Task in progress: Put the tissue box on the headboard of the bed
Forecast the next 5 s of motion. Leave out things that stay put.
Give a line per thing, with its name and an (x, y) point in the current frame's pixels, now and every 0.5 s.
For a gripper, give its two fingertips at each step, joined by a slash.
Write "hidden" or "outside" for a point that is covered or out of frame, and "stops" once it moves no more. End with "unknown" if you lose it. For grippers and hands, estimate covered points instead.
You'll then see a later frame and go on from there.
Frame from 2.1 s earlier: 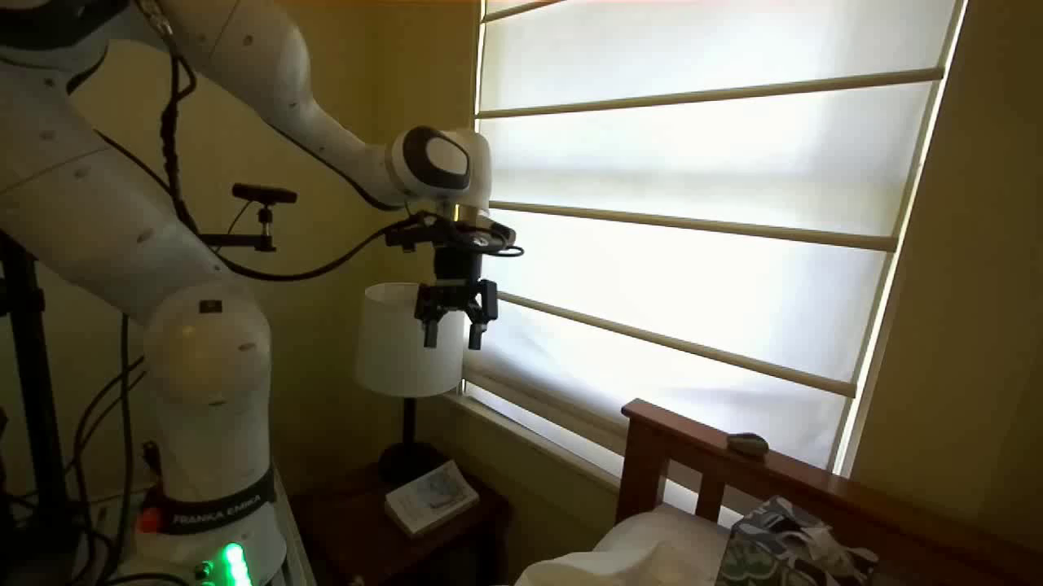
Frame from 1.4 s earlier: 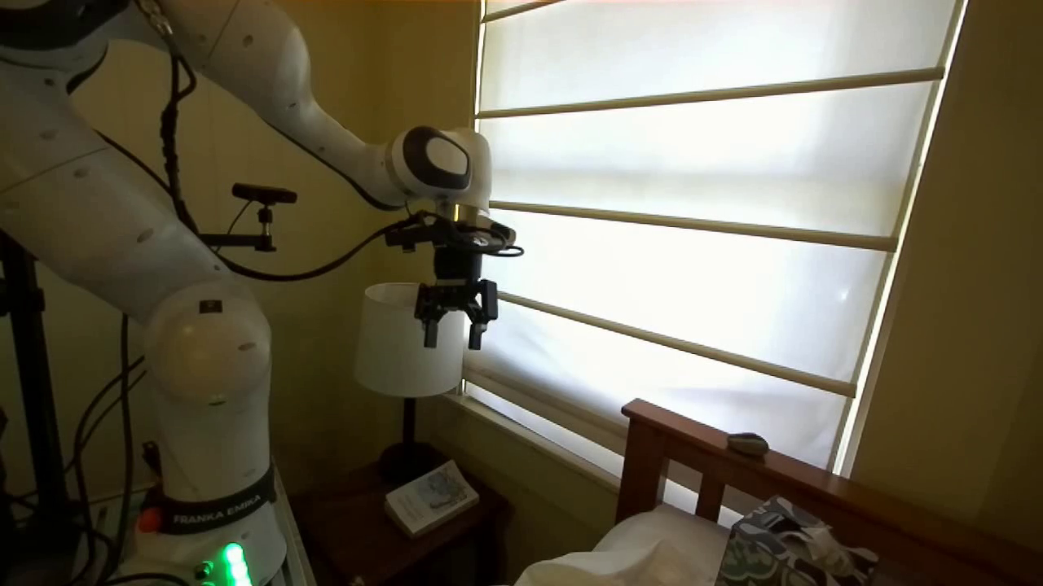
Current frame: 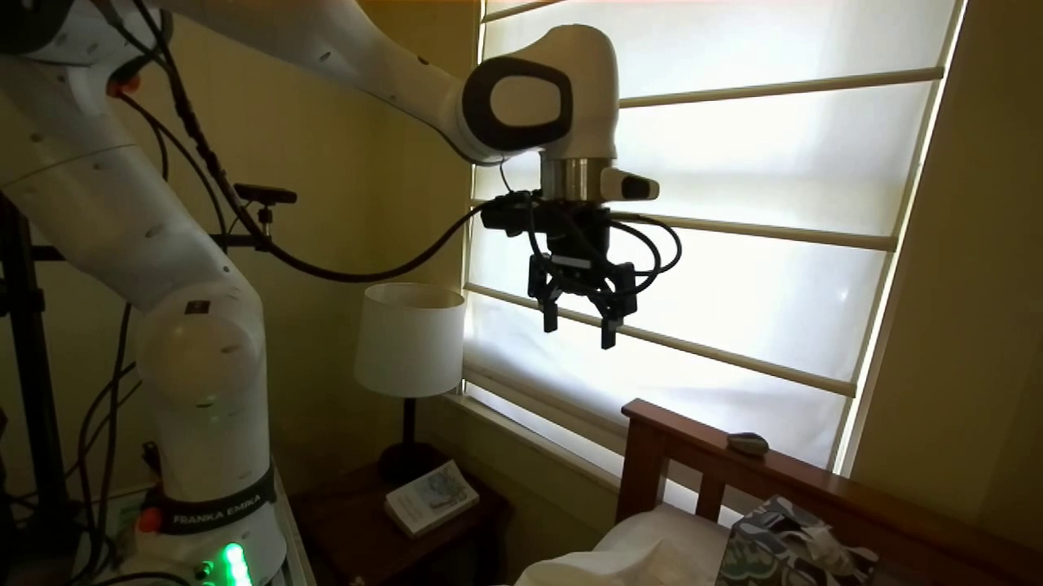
patterned tissue box: (790, 584) (790, 584) (790, 584) (790, 584) (790, 584) (790, 584) (790, 584) (790, 584) (788, 584) (790, 581) (781, 559)
gripper: (610, 347)/(557, 332) (707, 384)/(649, 363) (721, 396)/(660, 375) (747, 452)/(678, 417) (760, 470)/(691, 433) (784, 501)/(719, 464) (805, 534)/(738, 493) (794, 553)/(727, 512) (780, 549)/(727, 516) (750, 538)/(732, 527) (748, 504)/(744, 501)

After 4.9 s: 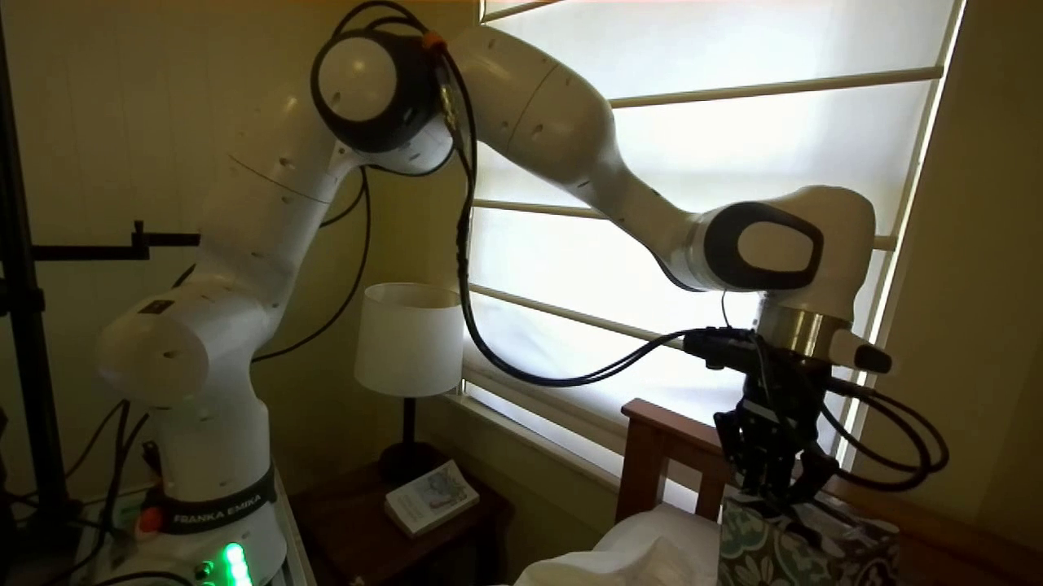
patterned tissue box: (805, 575) (717, 515) (615, 490) (586, 490) (596, 416) (602, 321) (610, 311) (626, 319) (642, 327) (656, 332) (659, 345)
gripper: (753, 516)/(748, 512) (676, 463)/(671, 461) (575, 448)/(571, 447) (551, 454)/(547, 453) (567, 385)/(563, 385) (570, 277)/(566, 277) (571, 286)/(568, 285) (598, 282)/(596, 281) (614, 300)/(612, 299) (633, 301)/(630, 301) (627, 324)/(624, 323)

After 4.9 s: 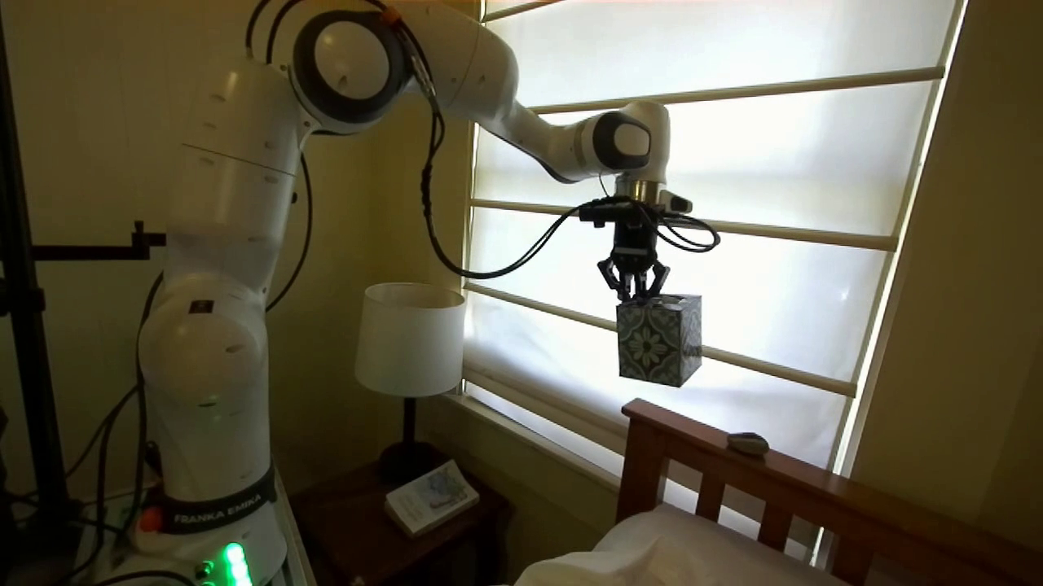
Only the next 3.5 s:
patterned tissue box: (660, 339) (656, 362) (656, 376) (663, 374) (666, 378) (660, 385) stops
gripper: (630, 314)/(628, 314) (625, 341)/(623, 341) (627, 348)/(624, 347) (637, 346)/(634, 345) (639, 349)/(637, 348) (637, 356)/(633, 355) (656, 351)/(629, 344) (667, 314)/(624, 308)

